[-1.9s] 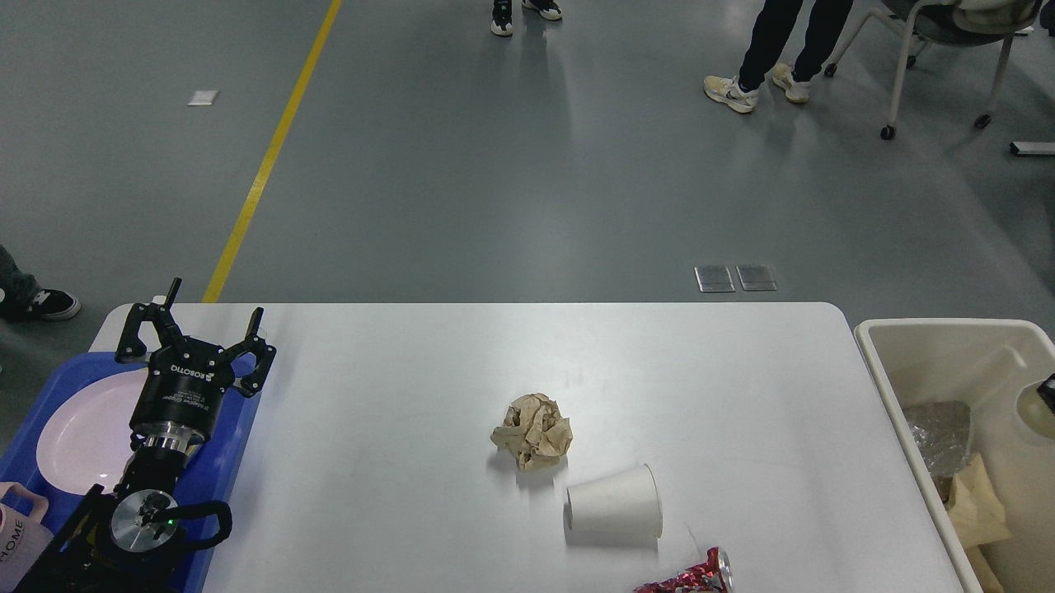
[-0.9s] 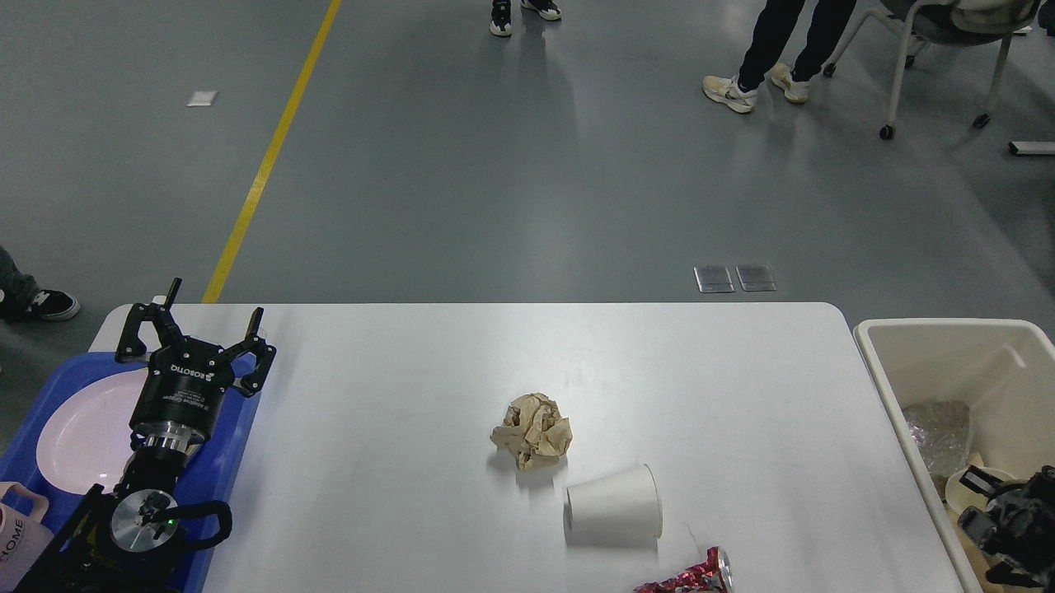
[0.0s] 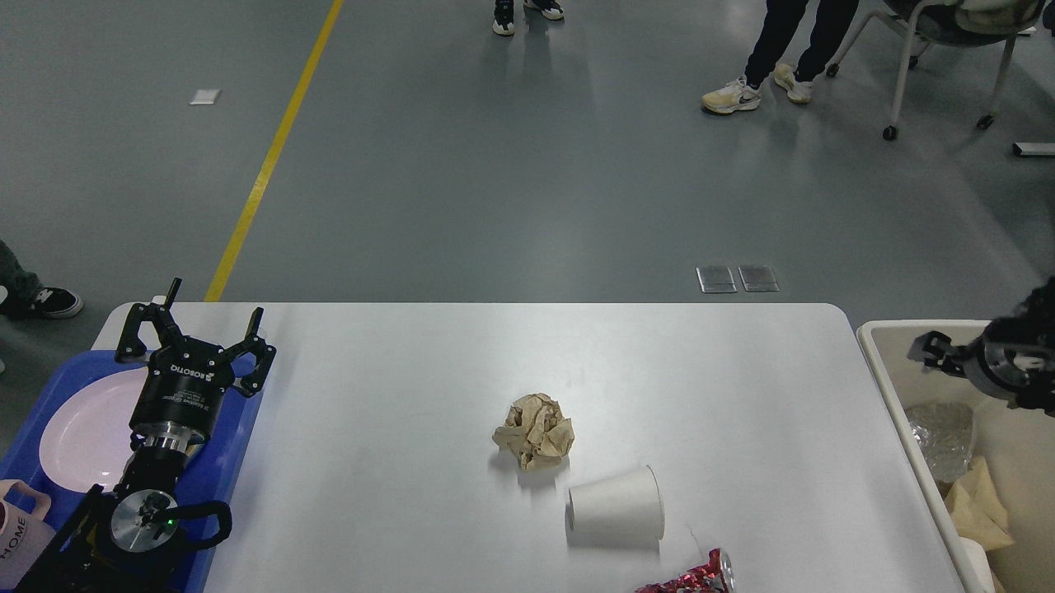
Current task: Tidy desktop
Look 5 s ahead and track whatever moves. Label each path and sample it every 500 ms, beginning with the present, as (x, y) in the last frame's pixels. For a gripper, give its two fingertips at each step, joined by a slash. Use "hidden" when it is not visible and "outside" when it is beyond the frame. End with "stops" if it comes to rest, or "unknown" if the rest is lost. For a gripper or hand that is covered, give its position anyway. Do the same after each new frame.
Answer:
robot's right gripper: (925, 361)/(1004, 393) (771, 311)/(859, 318) (725, 335)/(822, 337) (721, 349)/(817, 354) (691, 346)/(783, 363) (625, 325)/(689, 390) (593, 322)/(640, 382) (540, 363)/(585, 414) (526, 384)/(567, 434) (525, 395)/(562, 447) (538, 411)/(550, 429)

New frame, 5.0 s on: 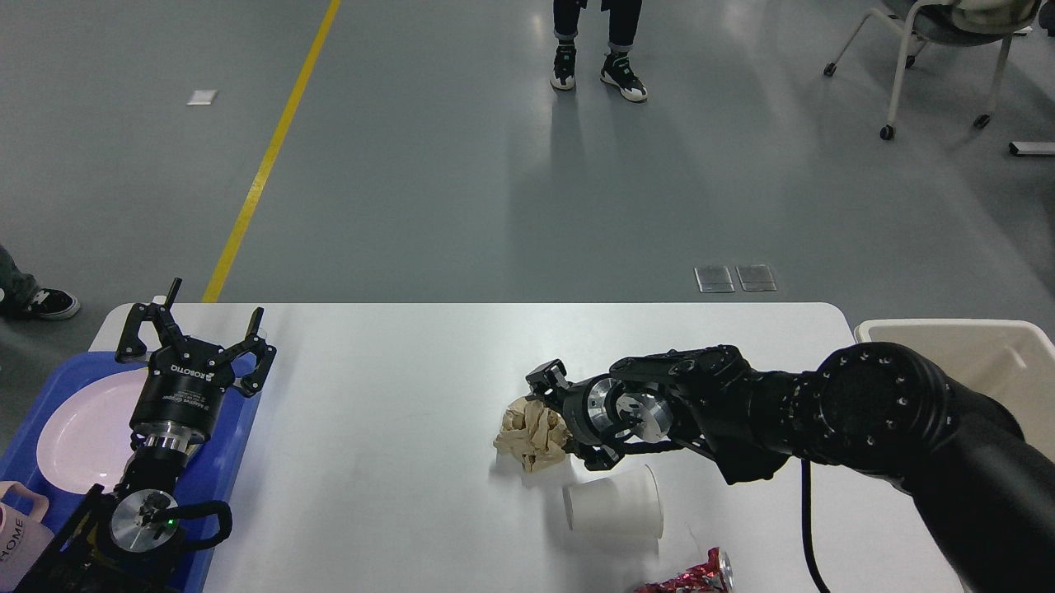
crumpled brown paper ball: (534, 433) (527, 419) (538, 396) (666, 348) (799, 357) hidden hidden (986, 507) (983, 530) hidden hidden
robot's right gripper: (538, 412)/(549, 428) (541, 427)/(541, 427) (553, 404)/(553, 404) (696, 348)/(696, 348) (822, 348)/(822, 348) outside outside (1023, 527)/(1023, 527) (1002, 501)/outside (1019, 476)/outside (920, 382)/(1001, 419)

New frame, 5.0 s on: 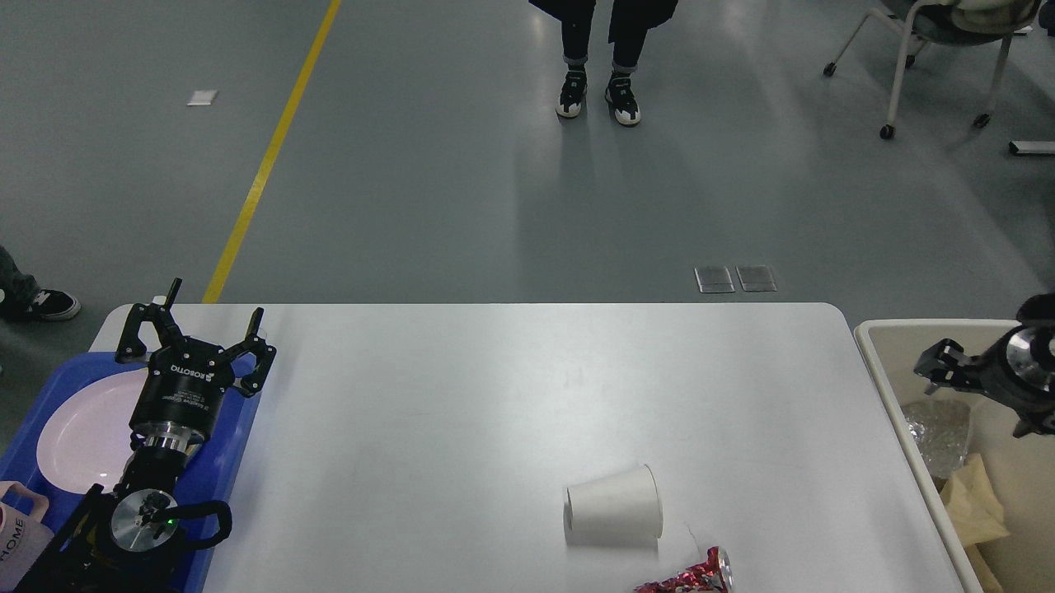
robot's right gripper: (930, 387)/(1010, 425) (789, 372)/(880, 394) (733, 367)/(832, 376) (716, 385)/(811, 394) (663, 390)/(741, 420) (644, 399)/(692, 466) (638, 439)/(657, 509) (619, 458)/(632, 527) (616, 467)/(628, 534) (620, 503)/(620, 503) (622, 494)/(622, 494)

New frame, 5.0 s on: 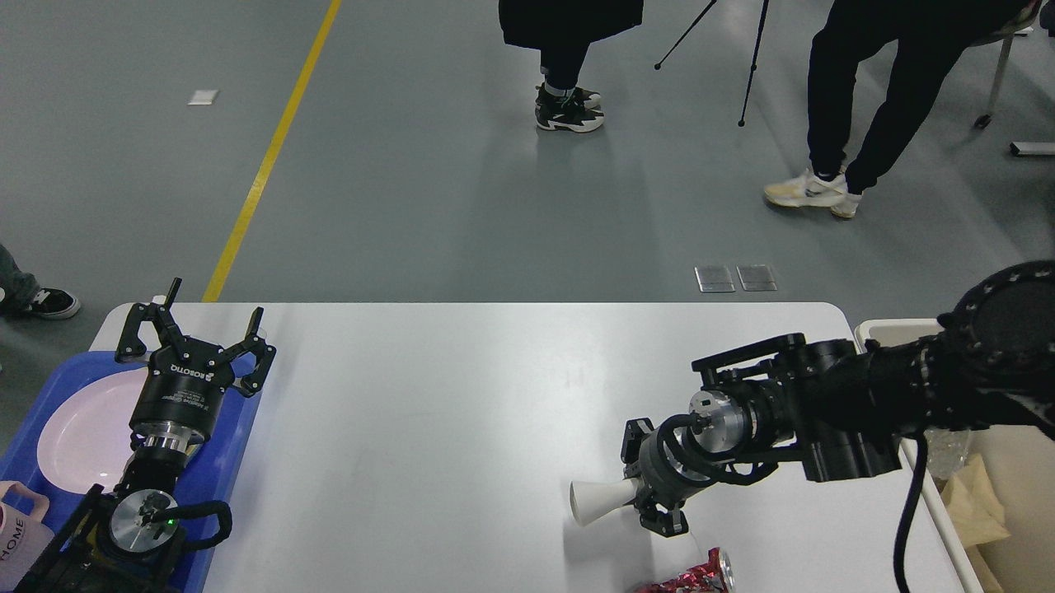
white paper cup: (613, 496) (743, 409) (838, 387) (986, 379) (1014, 444) (998, 504) (1003, 497) (978, 520) stops
robot's right gripper: (624, 489)/(624, 489) (717, 396)/(717, 396) (773, 375)/(773, 375) (1007, 337)/(1007, 337) (1050, 418)/(1050, 418) (1034, 472)/(1034, 472) (990, 461)/outside (989, 461)/outside (947, 416)/(1024, 450) (807, 331)/(894, 347) (781, 356)/(886, 363)

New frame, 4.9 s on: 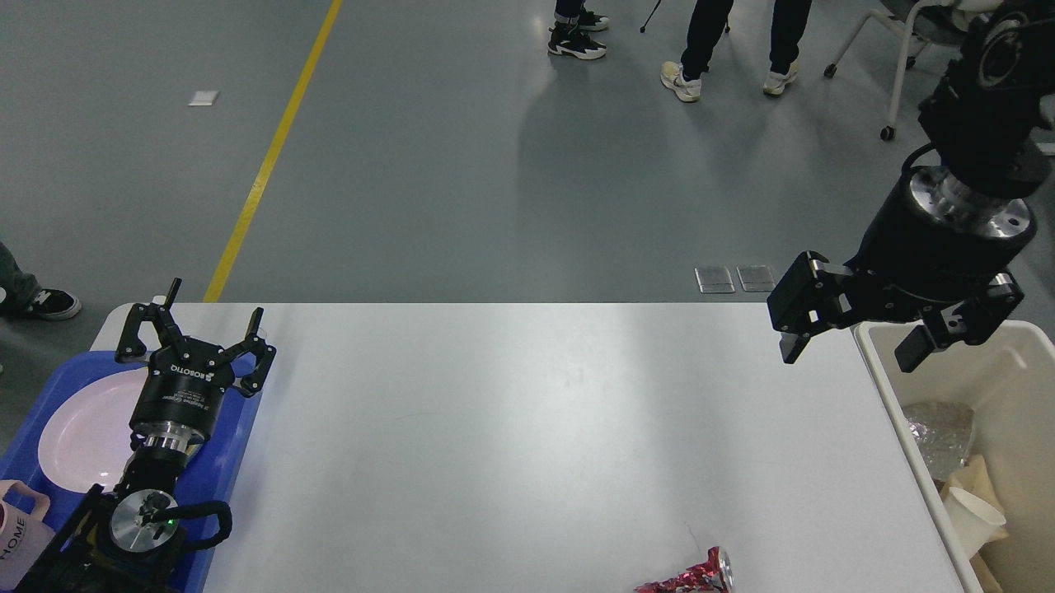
crushed red can: (687, 578) (687, 578) (687, 578) (687, 578) (687, 578) (687, 578) (695, 582) (686, 573) (743, 499) (824, 433) (972, 358)
robot's right gripper: (782, 355)/(887, 360) (774, 362)/(876, 375) (737, 444)/(808, 490) (666, 522)/(723, 589) (676, 554)/outside (677, 572)/outside (685, 586)/(685, 586) (679, 568)/(679, 568) (720, 484)/(720, 484) (791, 416)/(791, 416) (947, 339)/(947, 339)

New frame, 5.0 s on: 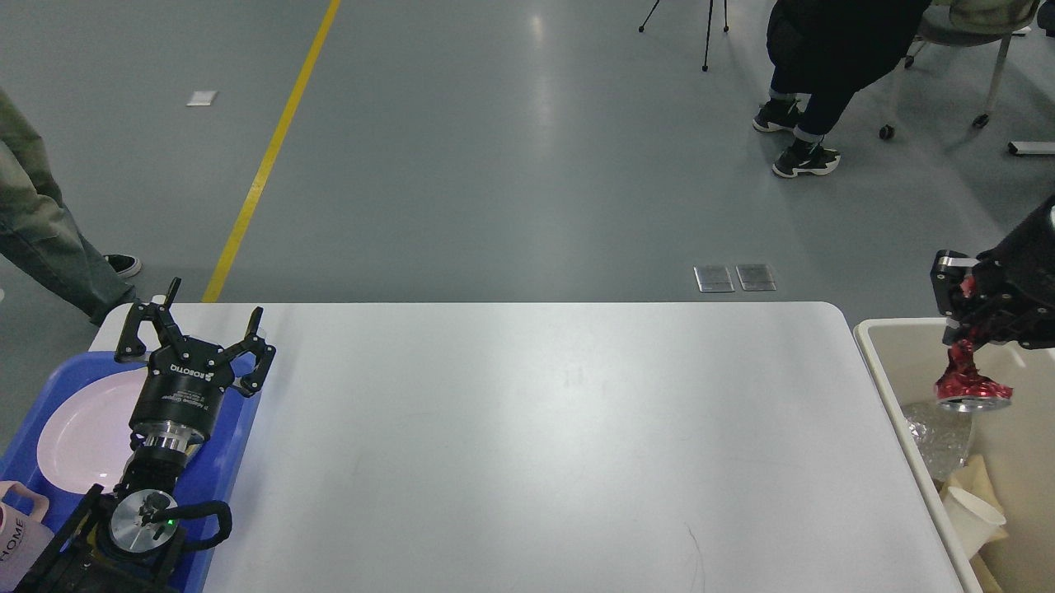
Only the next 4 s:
crushed red can: (971, 357) (1015, 400) (1035, 443) (1024, 470) (988, 472) (936, 474) hidden hidden hidden
robot's right gripper: (944, 340)/(944, 340) (1041, 369)/(1041, 369) (1035, 443)/(1035, 443) (1021, 477)/(1021, 477) (975, 460)/(1053, 495) (977, 445)/(1053, 480) (973, 302)/(1013, 360) (916, 176)/(876, 239) (928, 244)/(858, 283)

